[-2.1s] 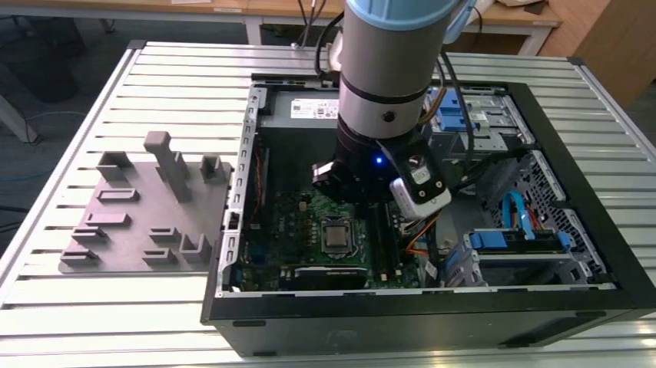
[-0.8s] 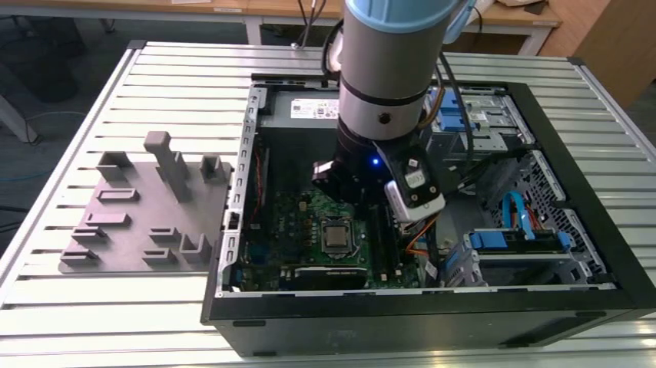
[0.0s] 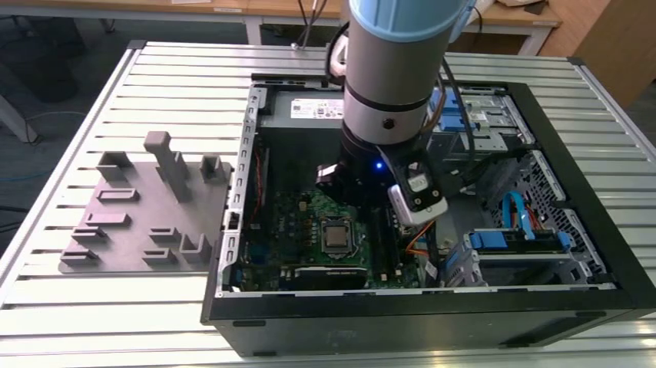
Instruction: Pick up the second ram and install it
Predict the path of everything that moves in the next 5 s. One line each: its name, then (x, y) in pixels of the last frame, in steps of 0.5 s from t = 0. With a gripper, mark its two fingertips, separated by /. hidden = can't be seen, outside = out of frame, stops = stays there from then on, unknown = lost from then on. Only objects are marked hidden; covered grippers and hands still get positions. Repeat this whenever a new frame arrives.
gripper: (363, 218)/(362, 218) (364, 220)/(364, 220) (367, 221)/(366, 221) (370, 223)/(369, 223) (374, 224)/(373, 224) stops

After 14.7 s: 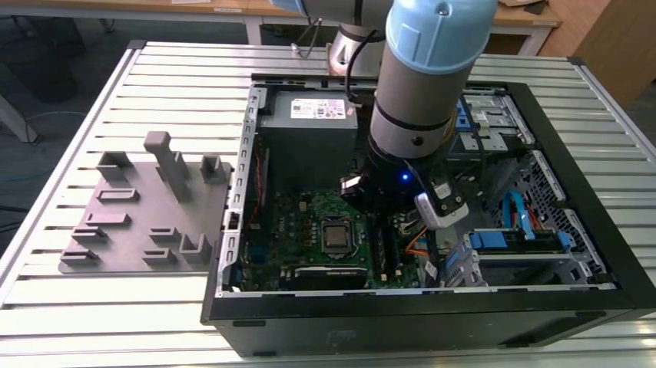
gripper: (379, 223)/(379, 223) (379, 224)/(379, 224) (379, 225)/(379, 225) (381, 226)/(380, 226) (381, 226)/(380, 226) (384, 226)/(377, 226) (387, 221)/(377, 221) (387, 211)/(382, 211) (386, 206)/(386, 206) stops

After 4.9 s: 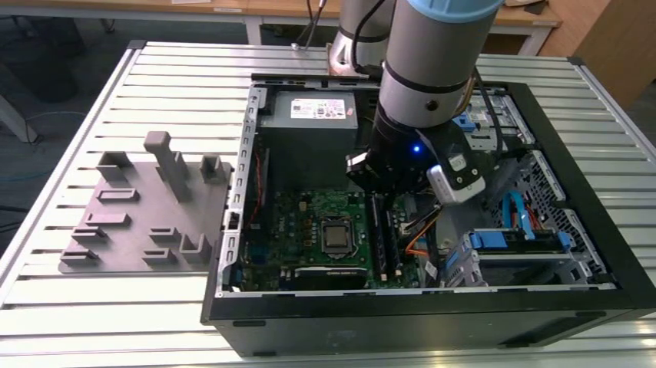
gripper: (386, 206)/(386, 206) (386, 206)/(386, 206) (384, 205)/(384, 205) (382, 200)/(382, 200) (379, 199)/(379, 199) (377, 202)/(377, 202) (376, 204)/(376, 204) (376, 203)/(376, 203) (376, 203)/(376, 203) (377, 212)/(377, 212) (378, 222)/(378, 222)

